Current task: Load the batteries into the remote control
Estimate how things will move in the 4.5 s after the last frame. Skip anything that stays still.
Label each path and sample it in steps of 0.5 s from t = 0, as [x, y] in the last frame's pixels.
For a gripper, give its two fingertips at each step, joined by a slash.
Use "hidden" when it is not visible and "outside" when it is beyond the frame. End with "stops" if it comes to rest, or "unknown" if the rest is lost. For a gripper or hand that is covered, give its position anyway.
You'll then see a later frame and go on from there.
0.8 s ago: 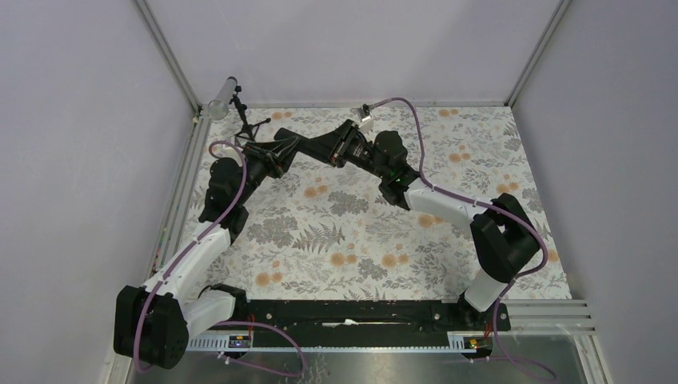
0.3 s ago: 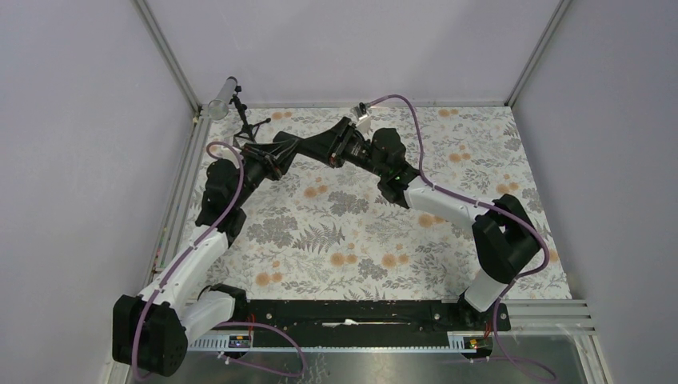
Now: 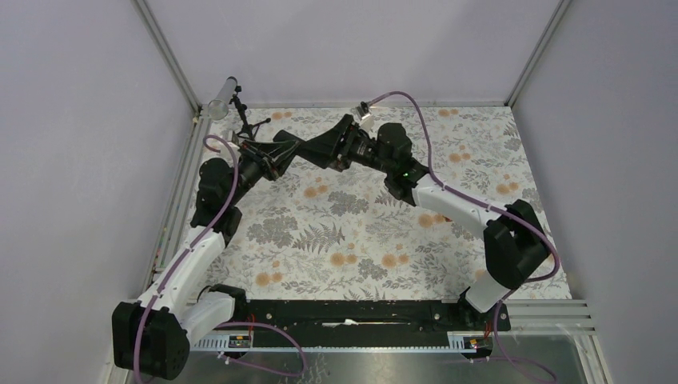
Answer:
black remote control: [303, 150] [311, 157] [319, 164] [328, 167] [370, 189] [398, 205] stops
robot's left gripper: [299, 144]/[298, 142] [311, 147]/[311, 146] [320, 156]/[321, 156] [321, 155]/[324, 155] [274, 168]/[296, 163] [263, 168]/[287, 163] [256, 166]/[282, 162] [248, 170]/[276, 164] [231, 181]/[261, 172] [210, 197]/[242, 192]
robot's right gripper: [303, 144]/[310, 153] [326, 156]/[328, 158] [325, 176]/[326, 172] [320, 174]/[320, 174] [374, 192]/[376, 192] [404, 208]/[405, 208] [384, 210]/[400, 207] [386, 194]/[408, 192] [487, 173]/[524, 187] [546, 185]/[586, 206]

